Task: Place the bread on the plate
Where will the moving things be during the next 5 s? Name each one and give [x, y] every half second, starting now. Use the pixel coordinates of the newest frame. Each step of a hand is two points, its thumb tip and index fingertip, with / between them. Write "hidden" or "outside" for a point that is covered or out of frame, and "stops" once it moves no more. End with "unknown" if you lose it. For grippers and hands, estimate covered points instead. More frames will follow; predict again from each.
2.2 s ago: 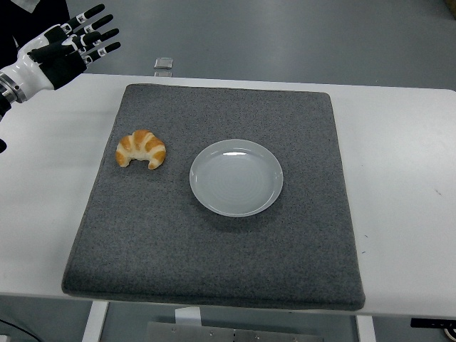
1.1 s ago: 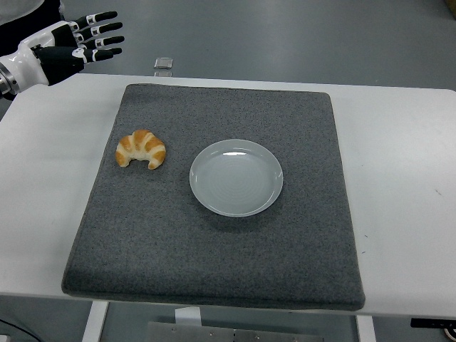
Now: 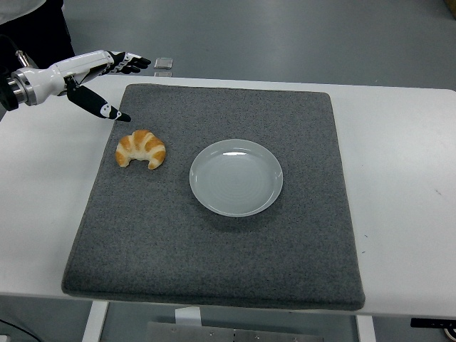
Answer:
croissant: [141, 148] [141, 148] [141, 148] [141, 148] [141, 148] [142, 147] [145, 146] [147, 140] [147, 106] [159, 72] [194, 72]
black and white robot hand: [130, 119]/[150, 62] [127, 133]/[152, 79] [136, 157]/[163, 109] [144, 163]/[168, 115] [146, 165]/[170, 120] [149, 162]/[169, 129] [152, 158]/[167, 140] [154, 153]/[170, 136] [154, 120]/[172, 102] [165, 86]/[185, 67] [199, 87]/[222, 68]

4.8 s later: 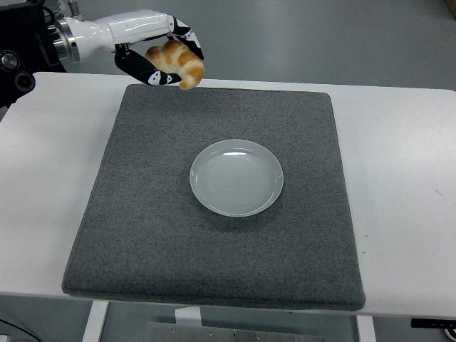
croissant: [175, 63] [222, 85] [229, 129] [234, 163] [228, 175] [227, 175] [229, 177] [228, 174] stops
black and white robot hand: [181, 78]/[203, 59] [227, 100]/[252, 83] [232, 142]/[256, 129] [237, 172]/[259, 162] [231, 184]/[252, 174] [229, 184]/[251, 173] [233, 187]/[257, 174] [232, 183]/[266, 151] [221, 150]/[247, 97] [184, 98]/[194, 40] [139, 60]/[139, 10]

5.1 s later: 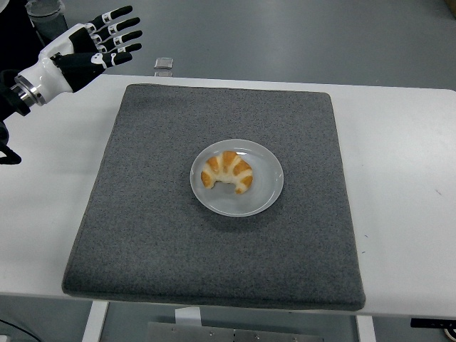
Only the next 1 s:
black and white robot hand: [132, 56]/[132, 8] [105, 47]/[101, 13] [98, 44]/[95, 18]

